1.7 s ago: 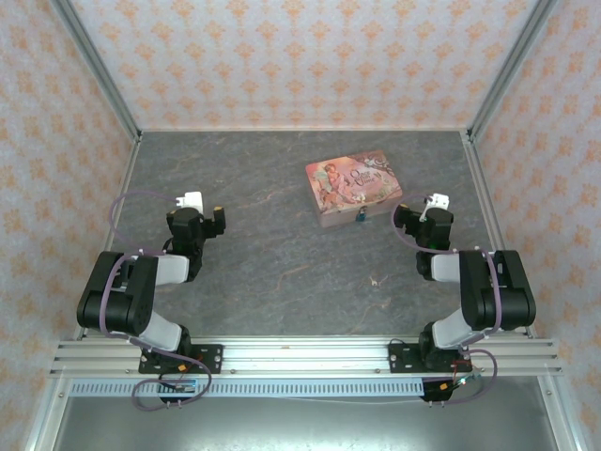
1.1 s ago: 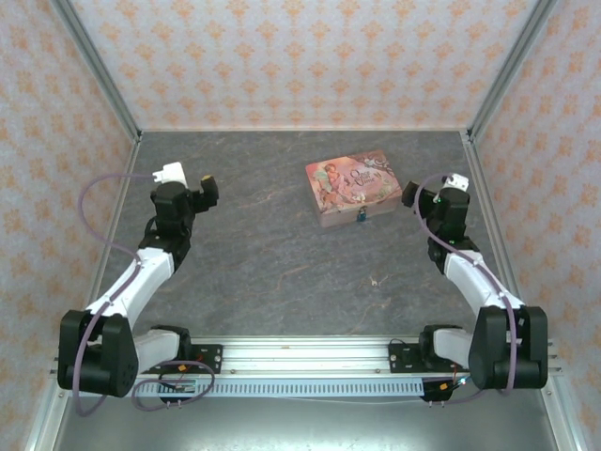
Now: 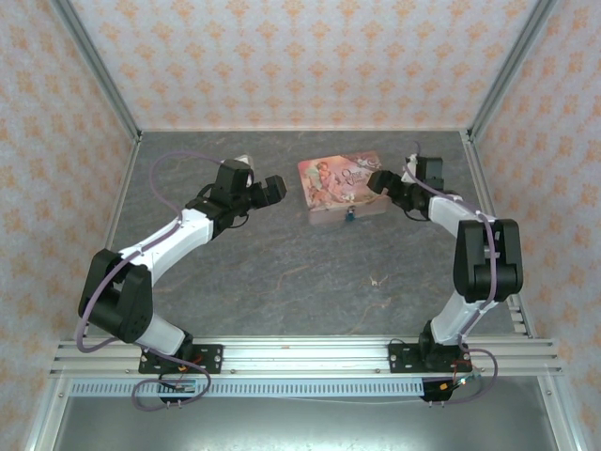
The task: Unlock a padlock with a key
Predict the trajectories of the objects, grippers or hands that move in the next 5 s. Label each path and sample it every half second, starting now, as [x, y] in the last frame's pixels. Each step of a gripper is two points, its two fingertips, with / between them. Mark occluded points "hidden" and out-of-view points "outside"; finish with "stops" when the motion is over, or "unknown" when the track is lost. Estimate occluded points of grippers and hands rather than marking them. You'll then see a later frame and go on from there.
small blue padlock: [350, 215] [344, 215] [337, 215] stops
robot's left gripper: [255, 194]/[284, 187] [252, 191]/[281, 184] [248, 182]/[278, 175] [248, 181]/[278, 173] [248, 181]/[278, 173] [247, 183]/[277, 175] [248, 178]/[278, 168] [281, 171]/[299, 152] [320, 191]/[332, 171] [328, 192]/[335, 180] [332, 183]/[332, 182]
robot's right gripper: [366, 185]/[386, 190] [361, 201]/[381, 205] [364, 255]/[381, 257] [365, 281]/[377, 282] [367, 284]/[375, 284] [371, 282]/[371, 282] [369, 264]/[369, 264] [359, 197]/[359, 197] [331, 185]/[331, 185] stops

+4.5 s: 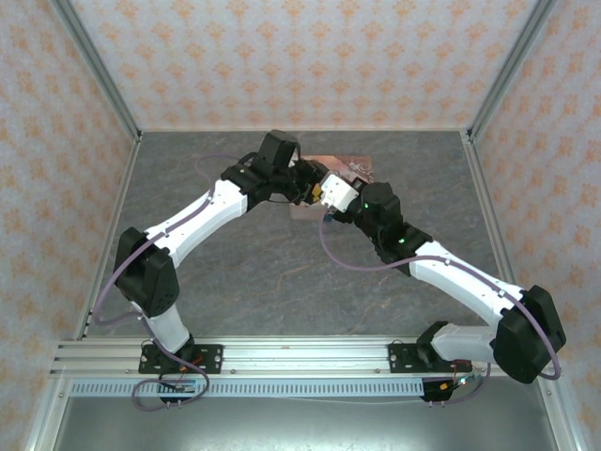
small silver key: hidden hidden hidden hidden [327, 148] hidden hidden hidden [327, 166] [330, 170] [333, 166]
robot's left gripper: [328, 192]/[335, 180] [332, 183]/[332, 182] [331, 172]/[331, 172] [325, 150]/[325, 150] [326, 145]/[326, 145] [328, 145]/[328, 145] [328, 145]/[328, 145] [327, 145]/[327, 145] [306, 144]/[322, 152] [291, 151]/[308, 152] [322, 151]/[333, 150]
robot's right gripper: [330, 183]/[330, 183] [329, 184]/[329, 184] [334, 193]/[349, 173] [353, 169]/[367, 156] [332, 168]/[333, 155] [325, 164]/[326, 155] [324, 161]/[324, 156] [323, 159]/[323, 159] [325, 167]/[325, 167] [332, 180]/[332, 180] [335, 173]/[335, 173]

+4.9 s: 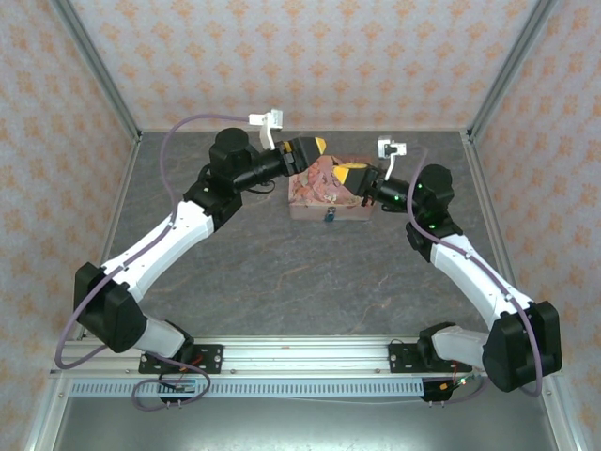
robot's left gripper: [316, 148]/[327, 147] [335, 154]/[340, 153] [338, 154]/[339, 154] [332, 154]/[332, 154] [331, 154]/[332, 154] [333, 154]/[333, 154] [332, 155]/[333, 155] [332, 155]/[332, 155] [332, 155]/[332, 155] [331, 154]/[331, 154] [307, 149]/[323, 153]

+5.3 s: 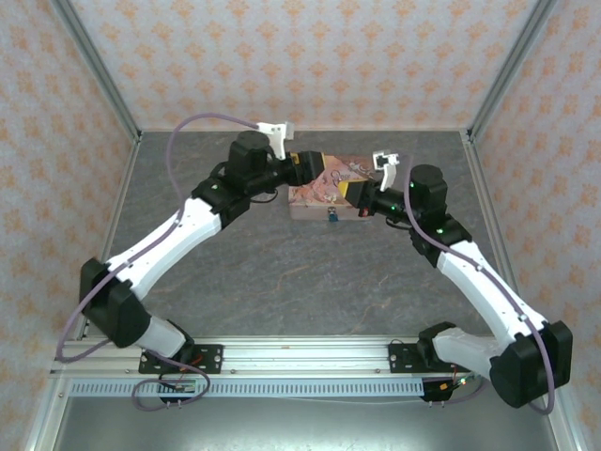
pink illustrated box: [332, 188] [332, 188] [331, 189] [327, 193] [323, 197] [323, 197] [323, 197] [321, 197] stops
small blue padlock: [333, 216] [331, 216] [329, 217] [324, 222] [319, 227] [316, 227] hidden hidden hidden hidden hidden
robot's left gripper: [309, 160]/[327, 161] [345, 172]/[360, 172] [362, 190]/[375, 191] [349, 208]/[361, 209] [329, 209]/[344, 211] [301, 218]/[322, 219] [306, 224]/[325, 224] [309, 230]/[327, 230] stops
robot's right gripper: [338, 188]/[338, 188] [351, 190]/[351, 190] [359, 191]/[359, 191] [358, 191]/[358, 191] [355, 193]/[355, 193] [339, 203]/[339, 203] [341, 203]/[341, 203] [341, 204]/[341, 204] [334, 207]/[334, 207] stops

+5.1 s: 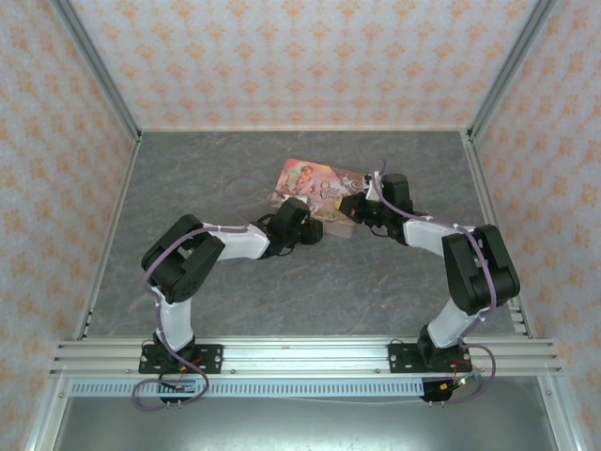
small silver key: hidden hidden hidden hidden hidden [331, 225] [327, 222] [326, 221] [325, 220] [324, 218] [321, 216]
robot's left gripper: [311, 230]/[323, 230] [313, 229]/[320, 230] [316, 224]/[322, 224] [325, 215]/[331, 213] [327, 214]/[331, 211] [327, 216]/[331, 214] [326, 216]/[330, 213] [326, 216]/[330, 213] [326, 215]/[330, 213] stops
robot's right gripper: [334, 207]/[334, 207] [334, 207]/[334, 207] [342, 206]/[342, 206] [338, 234]/[338, 234] [336, 238]/[336, 238] [333, 228]/[333, 228] [330, 228]/[330, 228] [329, 226]/[329, 226] [328, 224]/[328, 224] [328, 222]/[328, 222] [325, 219]/[325, 219]

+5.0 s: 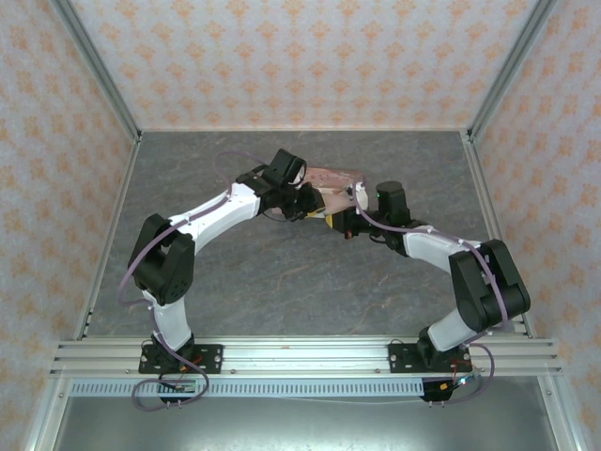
pink illustrated box: [317, 192] [316, 191] [314, 191] [313, 190] [312, 189] [310, 187] [312, 187] [309, 187] stops
small blue padlock: [317, 211] [316, 210] [316, 209] [315, 207] [315, 207] [315, 206] [316, 210] [315, 220] stops
robot's left gripper: [323, 212]/[327, 210] [321, 210]/[325, 207] [321, 210]/[325, 207] [320, 209]/[324, 206] [320, 207]/[324, 204] [321, 207]/[325, 204] [322, 208]/[325, 206] [320, 224]/[328, 219] [308, 229]/[324, 219] [305, 229]/[314, 218] [308, 228]/[315, 219]
robot's right gripper: [325, 219]/[325, 219] [325, 216]/[325, 216] [323, 215]/[323, 215] [322, 213]/[322, 213] [321, 212]/[321, 212] [319, 209]/[319, 209] [320, 212]/[320, 212] [320, 225]/[320, 225] [317, 228]/[317, 228] stops

